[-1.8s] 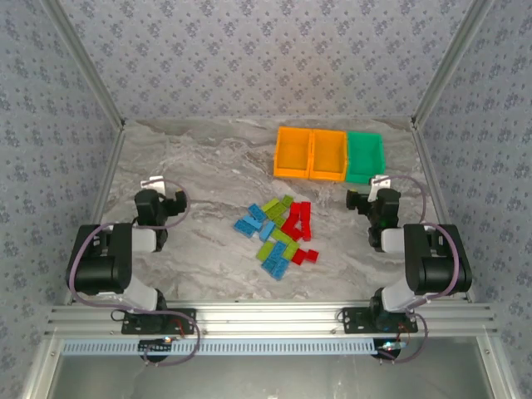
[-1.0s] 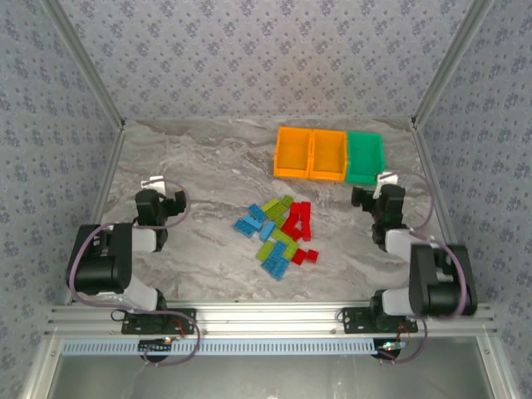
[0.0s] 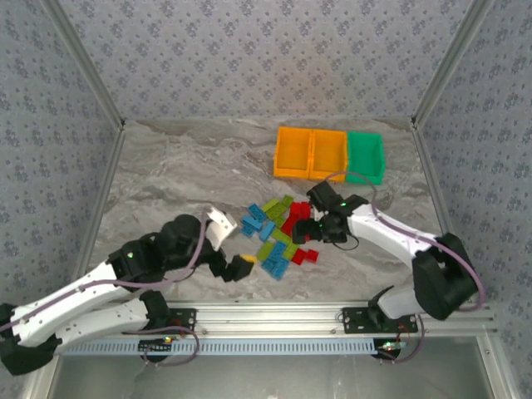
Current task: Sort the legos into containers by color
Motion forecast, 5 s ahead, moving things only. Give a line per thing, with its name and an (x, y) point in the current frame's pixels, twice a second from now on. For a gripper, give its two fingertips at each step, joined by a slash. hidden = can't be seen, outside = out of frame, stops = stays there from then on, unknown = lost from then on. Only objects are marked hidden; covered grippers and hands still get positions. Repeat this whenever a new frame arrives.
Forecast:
small red brick: (312, 256) (312, 256) hidden hidden hidden hidden hidden (356, 158) stops
robot's left gripper: (237, 234)/(256, 258) (244, 259)/(258, 288) (237, 256)/(253, 284) (236, 252)/(252, 280) (232, 234)/(257, 255) (193, 229)/(223, 233) (190, 232)/(220, 229) (222, 237)/(241, 229) (233, 236)/(250, 226) (232, 234)/(244, 229) (225, 237)/(230, 235)
robot's right gripper: (298, 238)/(327, 238) (302, 250)/(324, 254) (307, 252)/(321, 256) (317, 248)/(326, 251) (363, 157)/(371, 162) (360, 147)/(371, 154) (339, 151)/(358, 158) (298, 213)/(324, 210) (298, 217)/(326, 214) (309, 218)/(339, 216) (311, 219)/(341, 218)

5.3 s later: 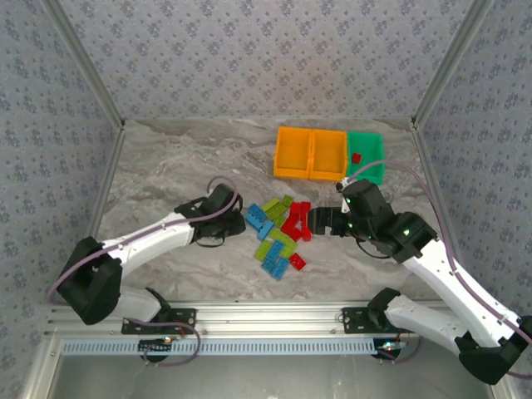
lime green brick: (270, 205) (270, 205) (270, 205) (270, 205) (270, 205) (270, 205) hidden hidden hidden (328, 156) (329, 158)
robot's left gripper: (235, 226)/(240, 225) (286, 158)/(291, 157) (282, 141)/(295, 140) (261, 160)/(274, 161) (207, 219)/(231, 226) (193, 241)/(222, 246) (192, 242)/(222, 247) (191, 243)/(221, 248) (193, 241)/(222, 246) (196, 243)/(225, 246) (201, 241)/(230, 244)
robot's right gripper: (312, 218)/(342, 218) (313, 219)/(343, 220) (319, 219)/(349, 221) (310, 222)/(340, 223) (271, 211)/(298, 201) (260, 203)/(282, 192) (262, 207)/(280, 198) (266, 208)/(279, 201) (287, 169)/(303, 166) (318, 141)/(336, 144) (327, 154)/(350, 161)

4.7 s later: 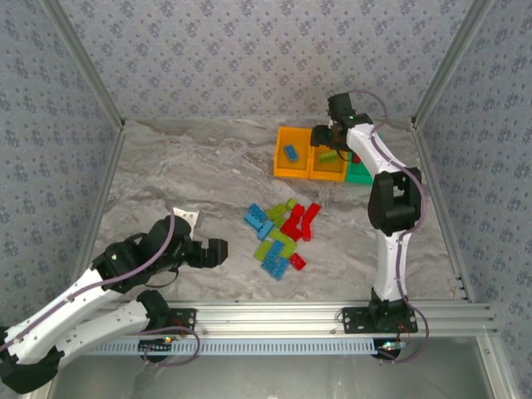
long red brick: (311, 213) (311, 213) (311, 213) hidden hidden hidden (362, 163) hidden (360, 169) stops
robot's left gripper: (196, 243)/(225, 246) (209, 241)/(236, 247) (236, 249)/(255, 265) (234, 248)/(254, 265) (237, 244)/(256, 261) (222, 240)/(248, 242) (219, 239)/(245, 230) (232, 226)/(256, 214) (247, 226)/(258, 219) (243, 230)/(258, 222) (244, 230)/(256, 224)
robot's right gripper: (317, 141)/(339, 144) (320, 184)/(343, 193) (305, 203)/(324, 211) (310, 209)/(320, 213) (331, 193)/(339, 196) (371, 144)/(379, 147) (361, 147)/(377, 152) (320, 194)/(348, 196) (330, 228)/(358, 228) (326, 230)/(354, 232) (318, 227)/(346, 228)

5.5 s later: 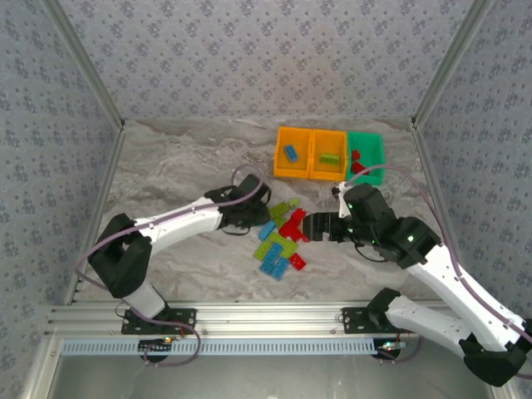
long red brick: (306, 230) (306, 230) (306, 230) hidden hidden hidden (363, 179) hidden (362, 160) stops
robot's left gripper: (255, 218)/(263, 216) (288, 146)/(296, 145) (285, 145)/(299, 144) (255, 191)/(269, 195) (237, 228)/(256, 241) (235, 231)/(259, 247) (245, 224)/(266, 242) (208, 227)/(238, 226) (207, 240)/(237, 232) (233, 226)/(258, 212) (251, 216)/(266, 206)
robot's right gripper: (306, 224)/(333, 223) (320, 225)/(346, 226) (327, 229)/(353, 231) (309, 236)/(338, 238) (301, 227)/(319, 230) (308, 230)/(315, 231) (337, 202)/(343, 204) (360, 156)/(365, 159) (359, 156)/(373, 163) (318, 215)/(341, 218) (310, 236)/(335, 238)

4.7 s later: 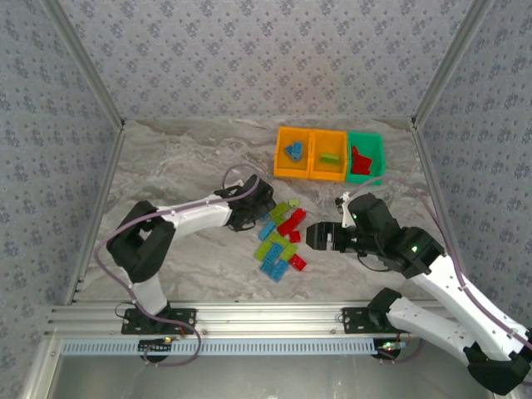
blue brick: (258, 211) (258, 213) (265, 192) (277, 179) (288, 166) (288, 161) (285, 161) stops
robot's left gripper: (243, 219)/(266, 203) (251, 217)/(260, 210) (262, 190)/(269, 187) (282, 141)/(292, 139) (270, 155)/(284, 154) (249, 200)/(265, 212) (241, 232)/(257, 257) (245, 232)/(263, 259) (246, 225)/(265, 251) (229, 223)/(255, 238) (220, 223)/(249, 228)
robot's right gripper: (308, 234)/(332, 235) (310, 236)/(335, 237) (309, 230)/(335, 233) (318, 226)/(344, 231) (320, 230)/(347, 237) (295, 227)/(322, 233) (292, 210)/(308, 216) (306, 219)/(314, 222) (325, 181)/(334, 183) (362, 150)/(373, 155) (355, 158)/(375, 167)

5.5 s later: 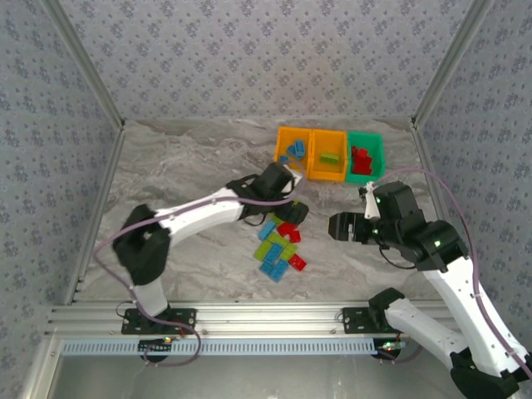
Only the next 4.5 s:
small lime green brick: (293, 203) hidden hidden hidden hidden (318, 166) stops
robot's left gripper: (277, 197)/(301, 211) (291, 197)/(303, 208) (289, 203)/(294, 207) (313, 170)/(319, 173) (324, 138)/(339, 143) (322, 139)/(337, 147) (309, 133)/(330, 150) (263, 120)/(293, 145) (205, 171)/(237, 193) (204, 215)/(230, 238)
robot's right gripper: (332, 224)/(357, 226) (340, 235)/(367, 237) (338, 236)/(364, 239) (337, 231)/(362, 235) (343, 234)/(370, 238) (345, 238)/(372, 243) (327, 231)/(353, 235) (289, 227)/(316, 224) (262, 221)/(287, 212) (268, 218)/(283, 212)

